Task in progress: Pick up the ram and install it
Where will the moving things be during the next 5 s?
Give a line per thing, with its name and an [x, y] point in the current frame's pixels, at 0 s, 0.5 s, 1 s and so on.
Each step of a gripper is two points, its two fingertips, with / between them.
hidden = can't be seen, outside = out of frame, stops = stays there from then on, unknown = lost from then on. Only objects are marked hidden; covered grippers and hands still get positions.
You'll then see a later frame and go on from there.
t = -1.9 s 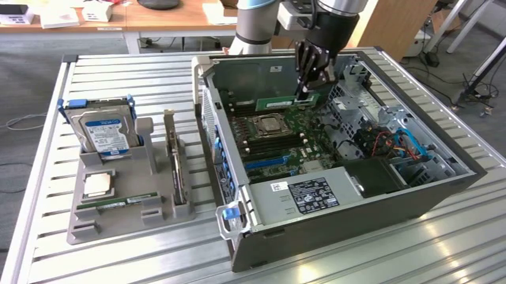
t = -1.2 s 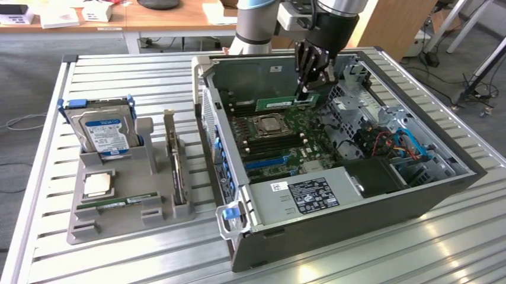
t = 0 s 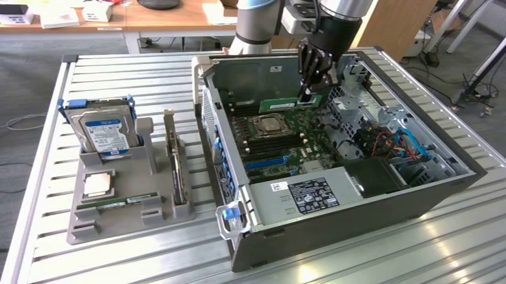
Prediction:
green RAM stick: [290, 103] [290, 105] [289, 106] [289, 107] [289, 108] [290, 109] [290, 110] [289, 112] [288, 114] stops
black robot gripper: [305, 101]/[304, 98] [304, 103]/[303, 100] [304, 104]/[302, 101] [304, 105]/[302, 102] [304, 106]/[302, 103] [304, 107]/[303, 104] [304, 109]/[302, 106] [303, 110]/[302, 107] [302, 112]/[301, 109] stops

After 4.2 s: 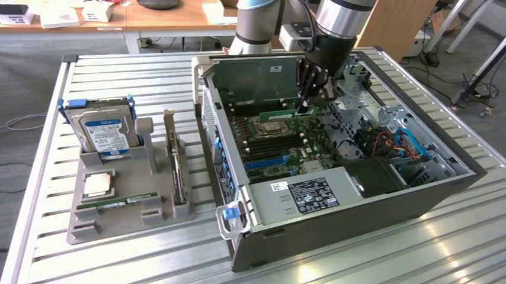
green RAM stick: [288, 114] [287, 116] [287, 117] [287, 118] [286, 119] [286, 120] [286, 122] [286, 123] [285, 124] stops
black robot gripper: [302, 113]/[300, 110] [302, 114]/[300, 111] [301, 115]/[300, 112] [301, 116]/[299, 113] [300, 118]/[299, 114] [300, 119]/[298, 116] [300, 120]/[298, 117] [299, 122]/[298, 118] [299, 123]/[297, 120] stops

